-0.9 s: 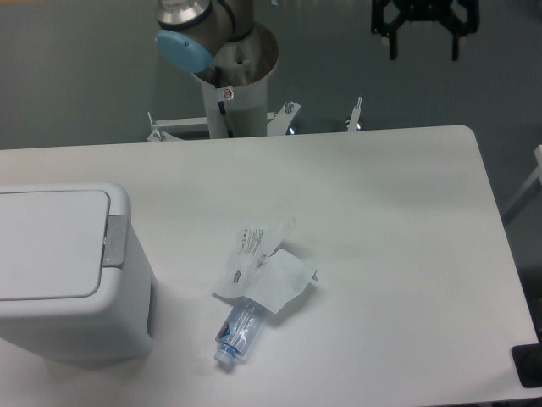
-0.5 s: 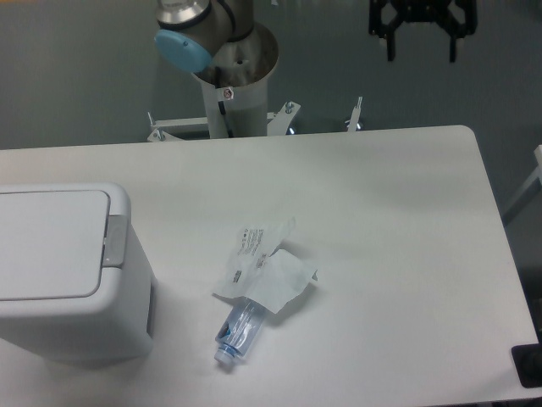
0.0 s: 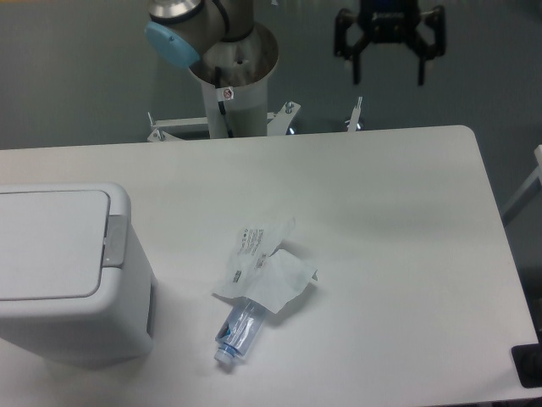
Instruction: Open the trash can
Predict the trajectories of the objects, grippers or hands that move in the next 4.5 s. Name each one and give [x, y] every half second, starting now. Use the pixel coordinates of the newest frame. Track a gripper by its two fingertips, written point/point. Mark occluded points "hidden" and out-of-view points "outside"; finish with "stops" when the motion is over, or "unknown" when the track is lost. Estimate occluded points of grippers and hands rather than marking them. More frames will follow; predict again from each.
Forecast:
gripper: [420, 82]/[361, 81] [360, 116]/[297, 115] [274, 169]/[208, 159] [229, 210]/[162, 202] [206, 236]/[140, 227] [198, 240]/[132, 231] [192, 243]/[127, 235] [192, 243]/[127, 235] [192, 244]/[127, 236] [191, 240]/[123, 232]

